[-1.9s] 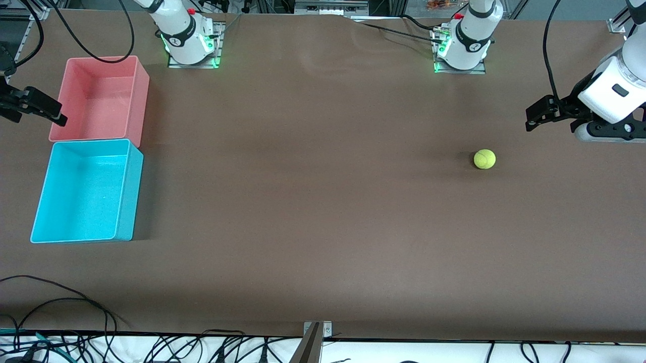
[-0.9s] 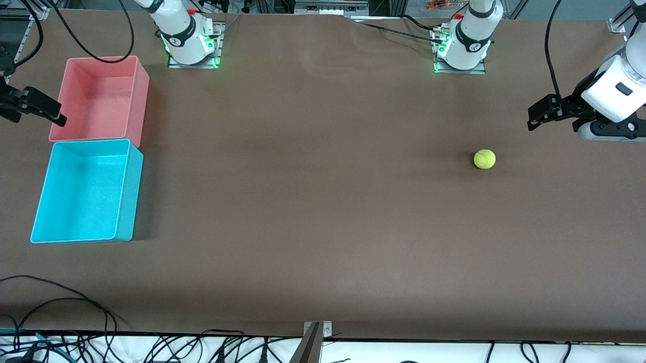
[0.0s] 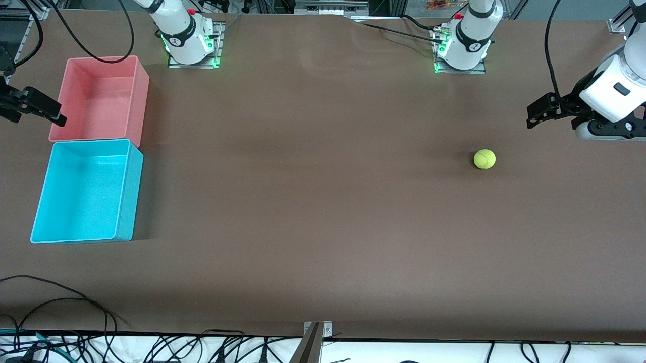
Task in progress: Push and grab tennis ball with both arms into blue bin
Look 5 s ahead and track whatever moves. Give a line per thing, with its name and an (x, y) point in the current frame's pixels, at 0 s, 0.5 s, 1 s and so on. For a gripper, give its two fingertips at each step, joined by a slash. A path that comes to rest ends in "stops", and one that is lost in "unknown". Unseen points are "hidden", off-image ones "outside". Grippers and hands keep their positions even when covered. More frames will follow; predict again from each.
robot's left gripper: (530, 124)/(571, 125) (530, 124)/(570, 125) (529, 123)/(570, 125) (529, 123)/(570, 125) (529, 124)/(569, 125) (529, 124)/(569, 125) (530, 123)/(567, 125) (541, 125)/(549, 125) (546, 125)/(546, 125) (534, 139)/(534, 139) (526, 142)/(526, 142)

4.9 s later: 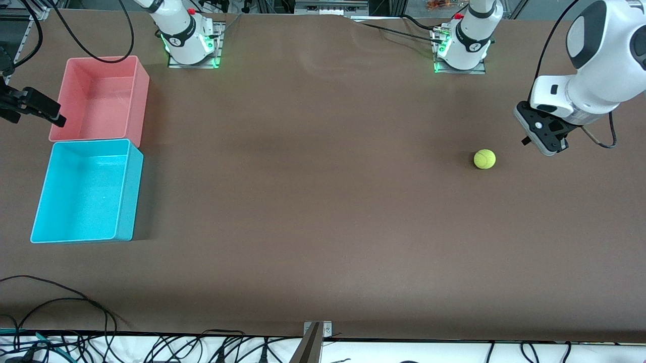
yellow tennis ball: (484, 159) (484, 159) (484, 159) (484, 159) (484, 159) (484, 159) (484, 159) (484, 159) (435, 154) (373, 146) (318, 138)
robot's left gripper: (526, 141)/(526, 142) (523, 149)/(523, 149) (518, 148)/(518, 149) (524, 147)/(525, 147) (519, 156)/(519, 156) (516, 159)/(516, 159) (519, 159)/(519, 159) (505, 162)/(505, 163) (449, 162)/(449, 162) (448, 162)/(448, 162) (475, 160)/(475, 160)
robot's right gripper: (20, 120)/(62, 123) (20, 120)/(62, 123) (20, 120)/(62, 123) (20, 120)/(61, 123) (19, 120)/(61, 124) (19, 120)/(61, 124) (19, 120)/(61, 124) (19, 120)/(61, 124) (19, 120)/(61, 124) (24, 121)/(66, 124) (64, 132)/(105, 131)

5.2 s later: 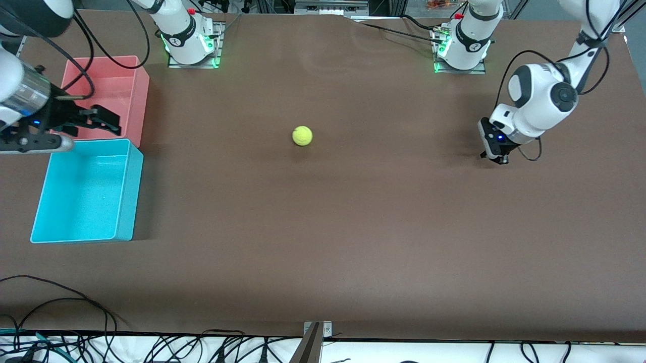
yellow tennis ball: (302, 135) (257, 126) (228, 118) (205, 111) (191, 106) (180, 101) (176, 96) (175, 93) (174, 93) (172, 95) (169, 103)
robot's left gripper: (484, 155)/(484, 156) (517, 141)/(517, 142) (528, 141)/(530, 143) (528, 139)/(554, 144) (499, 134)/(534, 130) (522, 131)/(557, 124) (540, 136)/(576, 130) (540, 136)/(576, 131) (527, 134)/(565, 129) (539, 137)/(578, 132) (538, 137)/(577, 131)
robot's right gripper: (80, 133)/(119, 132) (132, 129)/(166, 124) (163, 116)/(194, 111) (173, 103)/(201, 99) (178, 100)/(203, 96) (170, 104)/(195, 99) (158, 103)/(183, 99) (157, 97)/(182, 93) (157, 93)/(182, 90) (162, 93)/(179, 91) (159, 104)/(176, 102)

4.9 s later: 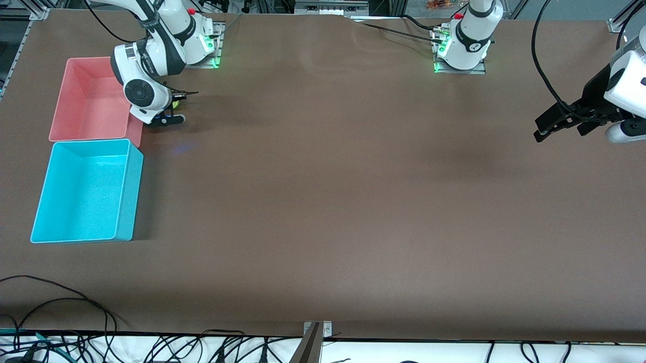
yellow tennis ball: (170, 100) (169, 113) (149, 125) (114, 146) (107, 159) (111, 164) stops
robot's left gripper: (538, 137)/(577, 131) (532, 135)/(573, 132) (524, 131)/(566, 132) (522, 132)/(564, 134) stops
robot's right gripper: (161, 100)/(178, 98) (160, 116)/(178, 115) (139, 121)/(161, 120) (102, 147)/(123, 142) (103, 167)/(118, 158) (106, 167)/(119, 157) (104, 168)/(122, 153) (96, 169)/(115, 154) (86, 159)/(112, 148) (80, 151)/(117, 145) (32, 128)/(75, 124)

